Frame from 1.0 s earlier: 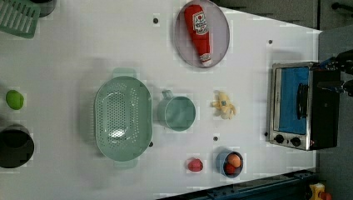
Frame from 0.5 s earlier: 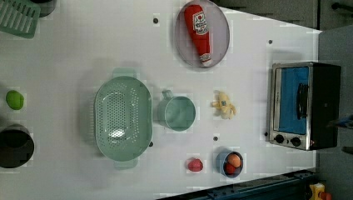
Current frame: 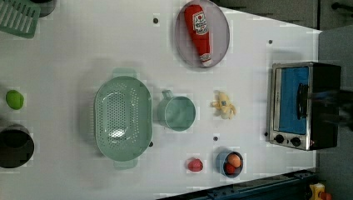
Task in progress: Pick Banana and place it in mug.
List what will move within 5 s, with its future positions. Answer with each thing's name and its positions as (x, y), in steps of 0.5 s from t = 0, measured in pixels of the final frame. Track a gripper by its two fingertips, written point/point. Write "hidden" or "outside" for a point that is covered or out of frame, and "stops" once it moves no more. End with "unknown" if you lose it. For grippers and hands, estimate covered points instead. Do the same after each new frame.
yellow plush peeled banana: (224, 105) (224, 105) (224, 105) (223, 106) (226, 104) (245, 103) (280, 100) (260, 107) (216, 116) (192, 111) (183, 110)
black two-finger gripper: (307, 96)/(320, 117) (237, 115)/(256, 122) (228, 109)/(246, 114) (217, 111)/(226, 112) (221, 110)/(226, 110) (240, 110)/(245, 111) (274, 107)/(279, 109) (253, 115)/(258, 118) (210, 124)/(214, 127) (186, 118)/(190, 121) (183, 113)/(190, 119)

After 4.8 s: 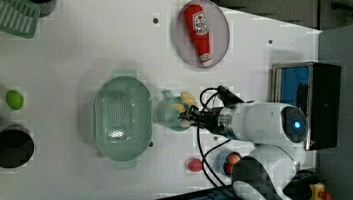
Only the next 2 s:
yellow plush peeled banana: (185, 109) (181, 111) (176, 114) stops
black two-finger gripper: (180, 115)/(184, 118) (188, 110)/(201, 120) (200, 105)/(222, 121) (293, 96)/(306, 122) outside

